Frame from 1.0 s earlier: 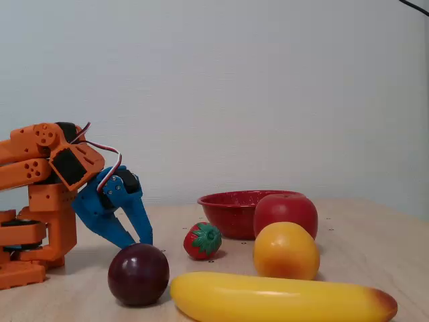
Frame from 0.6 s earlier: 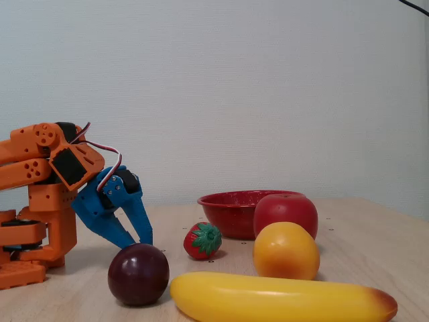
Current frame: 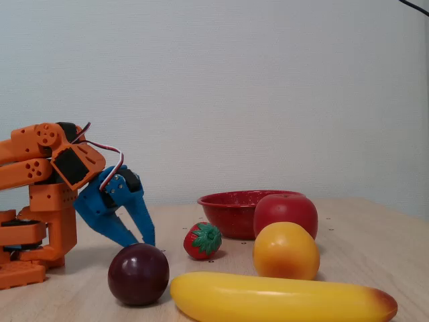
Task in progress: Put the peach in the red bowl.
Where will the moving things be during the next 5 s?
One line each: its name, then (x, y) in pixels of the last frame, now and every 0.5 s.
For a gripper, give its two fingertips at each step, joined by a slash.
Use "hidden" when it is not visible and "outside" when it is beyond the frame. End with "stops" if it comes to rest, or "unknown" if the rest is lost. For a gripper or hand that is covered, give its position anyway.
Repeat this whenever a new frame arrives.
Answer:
yellow-orange peach: (286, 254) (286, 254) (286, 254) (286, 254) (283, 254) (281, 255) (286, 254) (287, 218) (270, 79) (236, 123) (249, 190)
blue gripper: (147, 252)/(151, 246) (180, 203)/(184, 197) (229, 197)/(242, 190) (228, 232)/(289, 220) (234, 259)/(316, 245) (245, 276)/(329, 260) (253, 276)/(334, 254) (260, 241)/(326, 215) (259, 107)/(295, 63) (224, 144)/(256, 116) (228, 197)/(263, 181)

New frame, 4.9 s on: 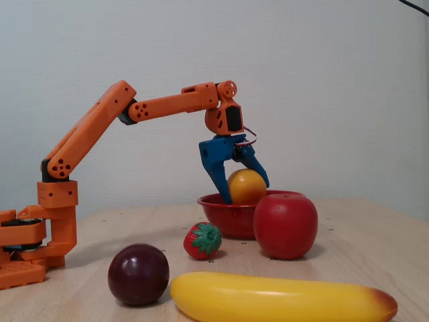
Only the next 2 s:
yellow-orange peach: (247, 188) (257, 198) (267, 209) stops
blue gripper: (229, 205)/(267, 187) (223, 169)/(246, 156) (218, 133)/(224, 126) (166, 179)/(169, 173) (152, 241)/(156, 235)

